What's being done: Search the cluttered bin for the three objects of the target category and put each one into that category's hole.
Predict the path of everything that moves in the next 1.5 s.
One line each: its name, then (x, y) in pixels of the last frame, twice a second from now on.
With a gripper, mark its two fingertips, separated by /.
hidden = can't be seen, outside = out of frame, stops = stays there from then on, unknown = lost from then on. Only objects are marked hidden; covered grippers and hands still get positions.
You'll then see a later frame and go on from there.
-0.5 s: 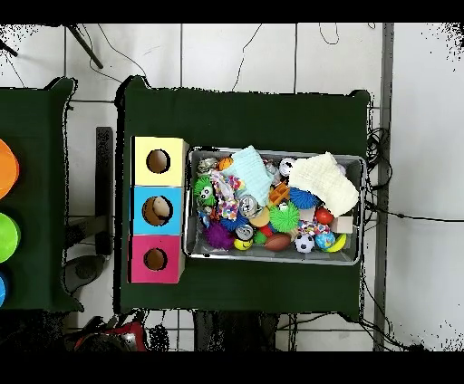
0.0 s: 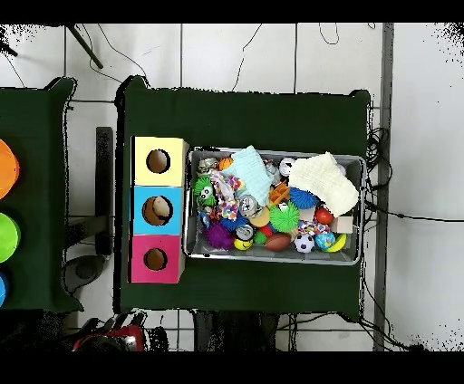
gripper: (119, 318)/(141, 312) (121, 316)/(143, 310) (131, 308)/(153, 303) (143, 303)/(164, 299)

